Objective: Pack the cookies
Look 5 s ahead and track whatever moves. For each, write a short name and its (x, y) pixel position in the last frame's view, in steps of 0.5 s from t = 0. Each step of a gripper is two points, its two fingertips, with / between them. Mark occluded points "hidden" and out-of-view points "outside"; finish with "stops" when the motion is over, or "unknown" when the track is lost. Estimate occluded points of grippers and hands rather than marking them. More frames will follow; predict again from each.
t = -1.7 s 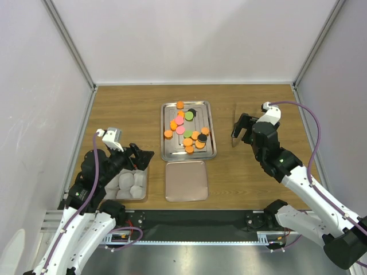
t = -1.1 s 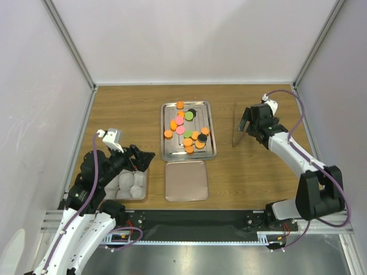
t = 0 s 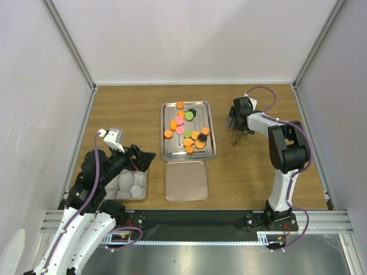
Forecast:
metal tongs: (238, 124) (233, 123) (228, 121) (220, 133) (214, 145) (213, 146) (213, 147) (213, 147) (178, 156) (144, 165) (134, 168)
black cookie: (202, 138) (202, 138) (202, 138) (202, 138) (202, 138) (202, 138) (203, 138) (203, 136) (165, 146) (128, 157) (118, 160)
robot's left gripper: (138, 149)/(155, 153) (138, 149)/(155, 153) (138, 149)/(155, 153) (137, 149)/(154, 152) (137, 149)/(154, 152) (137, 149)/(154, 152) (137, 149)/(154, 152) (136, 149)/(154, 152) (117, 141)/(137, 140) (80, 134)/(104, 129) (78, 144)/(103, 138)
robot's right gripper: (232, 126)/(247, 131) (236, 128)/(244, 130) (227, 116)/(237, 118) (213, 139)/(223, 138) (211, 149)/(221, 147) (209, 151)/(219, 149) (209, 152)/(218, 150) (211, 150)/(216, 149) (188, 151)/(193, 149) (136, 174)/(140, 169) (128, 175)/(133, 170)

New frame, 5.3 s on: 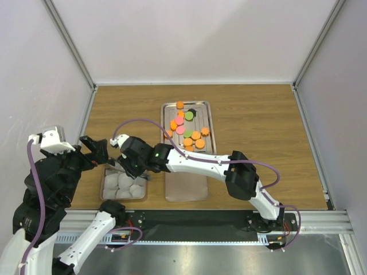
metal tongs: (129, 170) (129, 170) (131, 168) (149, 158) (197, 155) (201, 157) (202, 160) (196, 158) (167, 156) (143, 169) (142, 171)
round orange cookie: (189, 150) (189, 150) (189, 150) hidden (189, 150) (189, 150) (190, 148) (183, 146) (151, 143) (127, 160) (126, 163)
robot's left gripper: (80, 145)/(105, 139) (82, 146)/(106, 140) (83, 147)/(107, 141) (90, 144)/(114, 139) (106, 141)/(128, 139) (107, 141)/(129, 139) (107, 141)/(129, 139) (107, 141)/(129, 139) (106, 143)/(128, 141) (101, 143)/(123, 140) (100, 144)/(122, 141)
robot's right gripper: (129, 174)/(133, 169) (128, 175)/(134, 168) (128, 174)/(135, 167) (147, 157)/(155, 150) (196, 160)/(204, 156) (198, 163)/(207, 159) (200, 164)/(206, 161) (199, 162)/(204, 160) (169, 159)/(175, 155) (141, 172)/(146, 168) (142, 174)/(146, 170)

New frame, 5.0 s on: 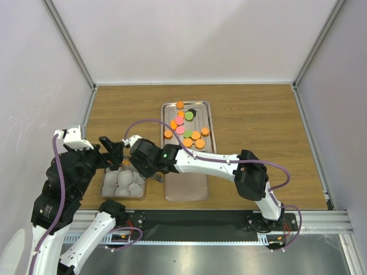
metal tongs: (142, 171) (142, 171) (142, 171) (142, 170) (156, 157) (202, 151) (211, 155) (210, 156) (210, 156) (190, 155) (154, 168)
round orange cookie: (200, 144) (200, 144) (200, 144) (200, 144) hidden hidden (200, 144) (200, 144) (201, 144) (175, 139) (137, 158)
robot's right gripper: (142, 174)/(146, 170) (141, 174)/(147, 169) (141, 175)/(147, 169) (141, 174)/(148, 168) (155, 159)/(162, 154) (204, 157)/(213, 154) (208, 159)/(218, 156) (207, 160)/(217, 157) (209, 160)/(215, 158) (193, 156)/(200, 153) (153, 171)/(158, 166)

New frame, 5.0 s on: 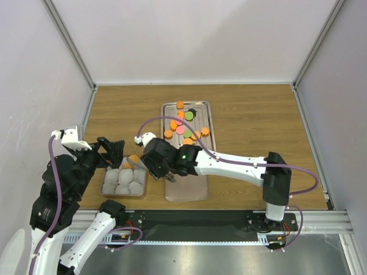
metal tongs: (151, 170) (152, 170) (152, 170) (153, 170) (153, 170) (155, 169) (168, 165) (185, 160) (199, 156) stops
round orange cookie: (134, 159) (136, 158) (137, 159) (137, 159) (137, 159) (141, 163) stops
robot's right gripper: (152, 172)/(157, 167) (153, 172)/(158, 167) (153, 173)/(159, 167) (153, 173)/(159, 167) (152, 174)/(159, 167) (153, 173)/(160, 166) (179, 155)/(187, 150) (197, 162)/(206, 158) (197, 160)/(205, 157) stops

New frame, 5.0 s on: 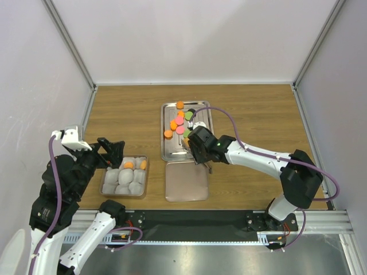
metal tongs: (198, 155) (186, 145) (141, 161) (131, 174) (128, 177) (128, 178) (129, 178) (129, 179) (130, 179) (130, 177) (153, 153)
round orange cookie: (188, 142) (172, 131) (120, 151) (111, 168) (108, 171) (108, 171) (108, 172) (111, 172) (111, 173) (113, 175) (113, 176)
robot's left gripper: (101, 143)/(123, 141) (99, 139)/(122, 136) (71, 141)/(94, 133) (65, 150)/(88, 140) (70, 151)/(93, 140) (70, 151)/(93, 140) (70, 152)/(92, 141) (71, 153)/(93, 142) (71, 153)/(93, 142) (71, 154)/(93, 143) (78, 151)/(100, 142)
robot's right gripper: (196, 159)/(203, 156) (185, 146)/(192, 144) (142, 162)/(147, 157) (133, 177)/(138, 172) (130, 180)/(135, 175) (130, 181)/(135, 175) (130, 182)/(135, 176) (131, 181)/(136, 176) (131, 183)/(137, 176) (131, 183)/(137, 175) (142, 161)/(150, 154)

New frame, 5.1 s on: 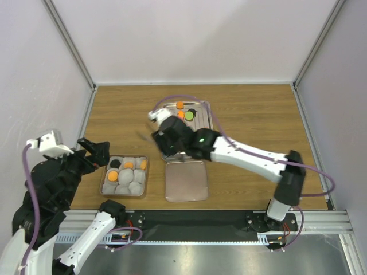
metal tongs: (161, 144) (200, 144) (206, 149) (206, 150) (206, 151) (195, 152) (183, 153) (157, 170) (143, 181) stops
round orange cookie: hidden hidden (196, 135) (196, 135) (196, 135) (183, 137) (167, 139) (139, 159) (126, 172) (126, 175) (127, 177)
robot's left gripper: (85, 149)/(107, 141) (98, 145)/(119, 139) (98, 144)/(119, 139) (98, 144)/(119, 139) (98, 144)/(119, 139) (98, 144)/(119, 139) (98, 144)/(119, 139) (96, 144)/(117, 139) stops
robot's right gripper: (160, 149)/(168, 143) (203, 152)/(211, 149) (206, 152)/(214, 149) (204, 154)/(213, 151) (204, 154)/(213, 151) (205, 153)/(212, 150) (204, 148)/(210, 146) (147, 176)/(152, 170) (144, 184)/(149, 178) stops

